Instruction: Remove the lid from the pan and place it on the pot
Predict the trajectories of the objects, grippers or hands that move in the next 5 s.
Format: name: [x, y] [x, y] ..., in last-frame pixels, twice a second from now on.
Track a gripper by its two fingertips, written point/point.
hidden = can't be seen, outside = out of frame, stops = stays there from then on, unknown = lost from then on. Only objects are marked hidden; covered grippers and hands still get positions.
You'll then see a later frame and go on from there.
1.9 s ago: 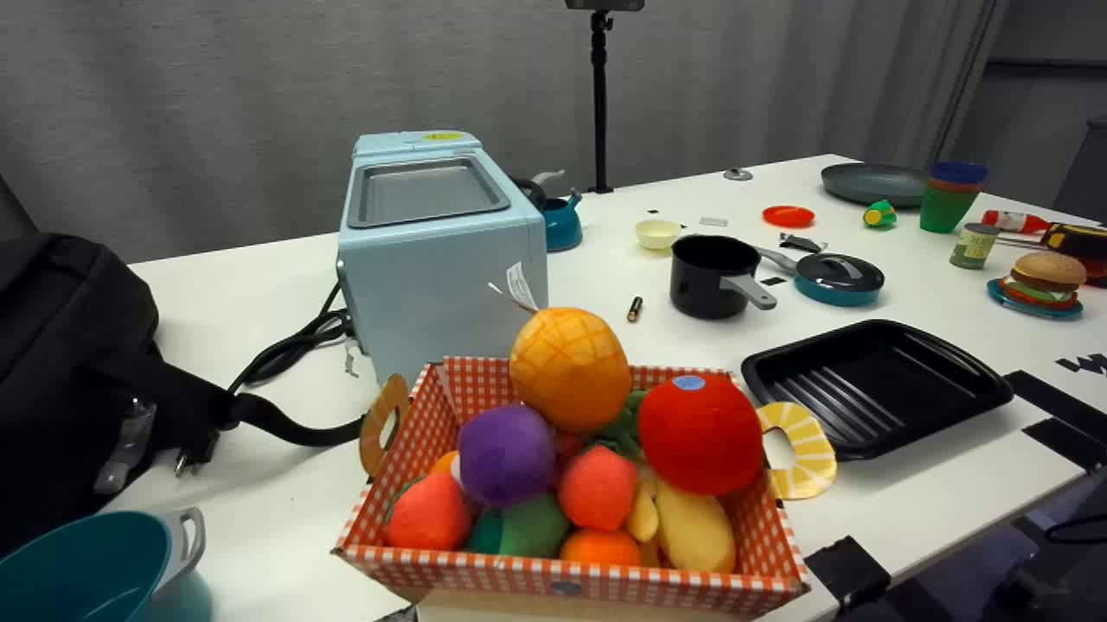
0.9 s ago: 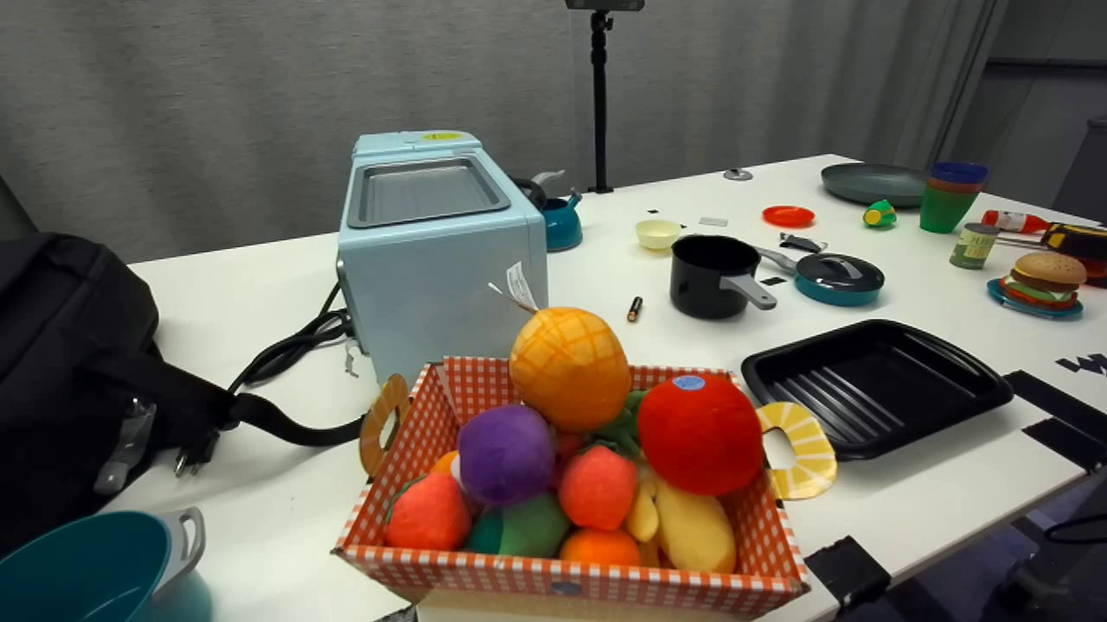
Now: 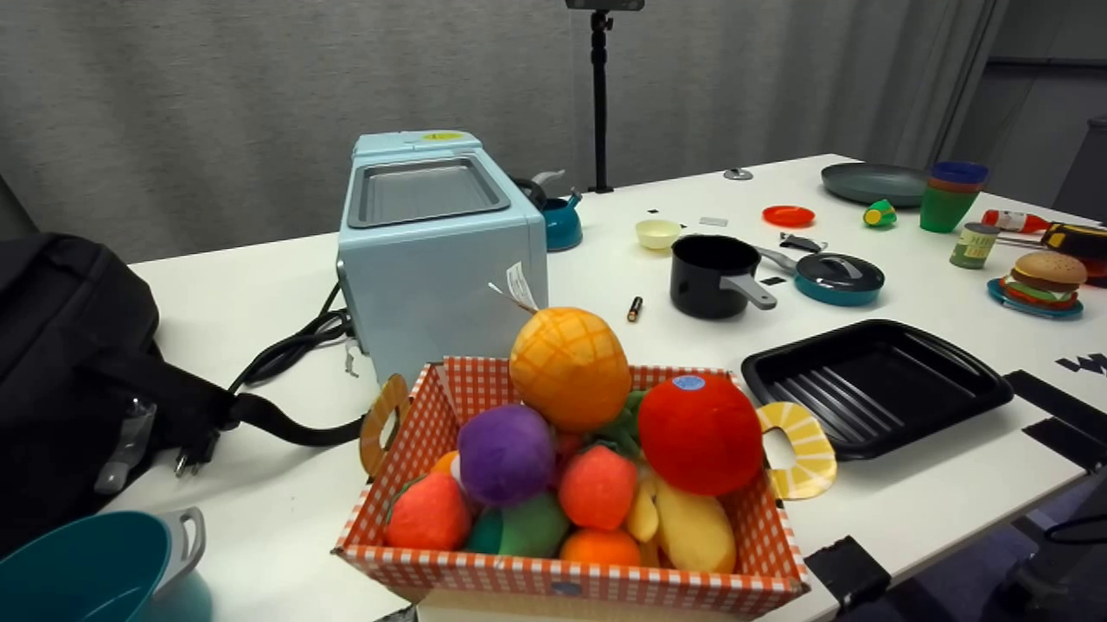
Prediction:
gripper: outside outside [1100, 107]/[1055, 124] [1092, 113]/[1047, 132] [1092, 113]/[1047, 133] [1064, 133]/[1017, 153] [981, 164]/[931, 180] [906, 208]/[859, 224] [868, 233]/[823, 249] [856, 255]/[811, 271] [841, 263]/[816, 271]

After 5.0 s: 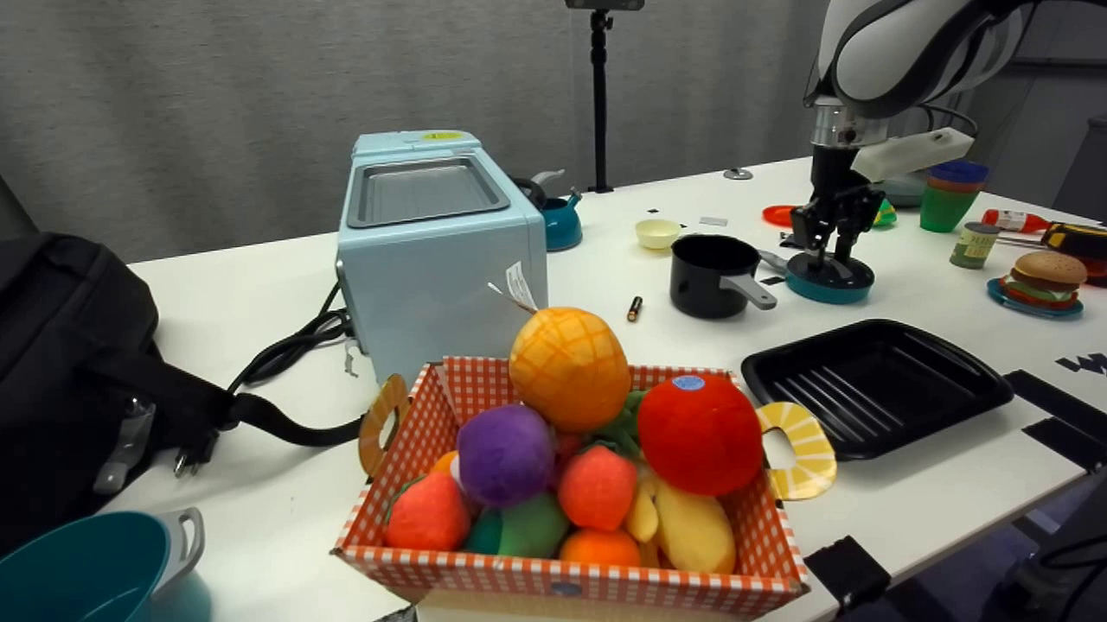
glass lid with grey handle: [830, 270] [824, 265] [803, 221] [754, 195] [722, 218] [714, 242] stops
gripper: [841, 263]/[816, 271] [828, 262]/[821, 264] [806, 215]/[798, 216] [759, 188]/[752, 188] [725, 208]/[717, 209] [715, 240]/[708, 241] [723, 241]/[695, 245] [742, 213]/[691, 219] [780, 157]/[728, 161] [830, 102]/[778, 101] [852, 87]/[801, 85]

